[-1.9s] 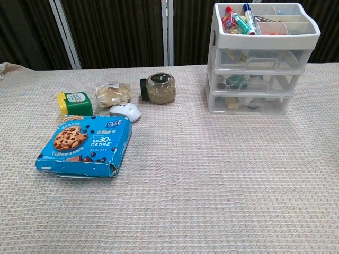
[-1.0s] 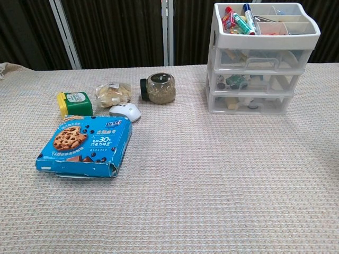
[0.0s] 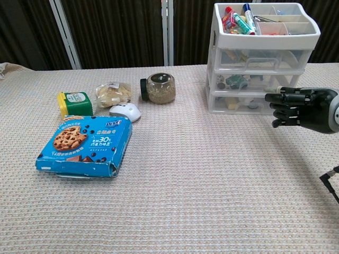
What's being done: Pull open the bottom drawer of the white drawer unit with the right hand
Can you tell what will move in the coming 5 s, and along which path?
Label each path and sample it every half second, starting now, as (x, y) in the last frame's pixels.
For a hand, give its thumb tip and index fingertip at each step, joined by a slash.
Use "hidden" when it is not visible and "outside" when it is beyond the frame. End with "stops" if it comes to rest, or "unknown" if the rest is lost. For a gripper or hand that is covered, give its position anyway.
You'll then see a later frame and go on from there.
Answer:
white drawer unit: (258, 57) (258, 57) (258, 57) (257, 57) (255, 58) (251, 58) stops
clear plastic drawer: (255, 83) (255, 83) (255, 83) (254, 83) (250, 83) (247, 85) (246, 91) stops
small green toy vehicle: (237, 81) (237, 81) (237, 81) (235, 81) (231, 81) (227, 84) (227, 93) (228, 94) stops
right robot hand: (265, 90)/(265, 97) (255, 91)/(257, 96) (250, 89)/(250, 93) (241, 87)/(244, 90) (234, 89)/(238, 90) (230, 92)/(234, 93) (231, 102)/(236, 106) (243, 95)/(243, 107) (254, 83)/(257, 103) (260, 84)/(267, 107) (262, 89)/(268, 110)

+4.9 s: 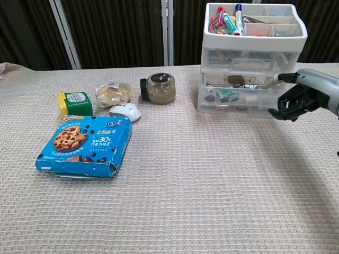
clear plastic drawer: (246, 92) (247, 95) (247, 98) (247, 101) stops
small green toy vehicle: (228, 95) (227, 100) (228, 105) (226, 108) stops
right robot hand: (262, 88)/(268, 110) (264, 94)/(267, 109) (266, 100)/(269, 113) (265, 104)/(269, 118) (259, 89)/(265, 124) (256, 77)/(261, 108) (238, 65)/(247, 95) (234, 79)/(240, 101) (225, 82)/(234, 103) (221, 89)/(230, 107) (221, 91)/(229, 107)

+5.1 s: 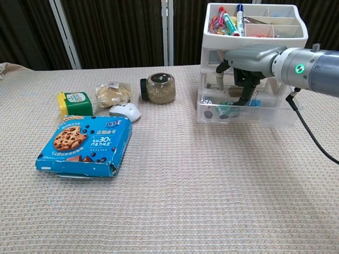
small green toy vehicle: (227, 110) (227, 110) (226, 110) (220, 112) (217, 108) (217, 110) (218, 111) (216, 107) (222, 86) (268, 61) hidden
right robot hand: (221, 91)/(229, 107) (226, 92)/(239, 109) (227, 96)/(238, 113) (224, 104)/(213, 121) (224, 102)/(213, 115) (221, 99)/(211, 119) (219, 104)/(211, 121) (218, 99)/(209, 118) (226, 77)/(213, 97) (274, 51)/(256, 72) outside

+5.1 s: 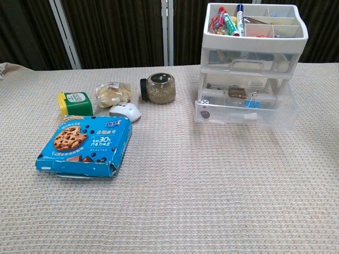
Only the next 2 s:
small green toy vehicle: hidden (338, 126) (333, 146) stops

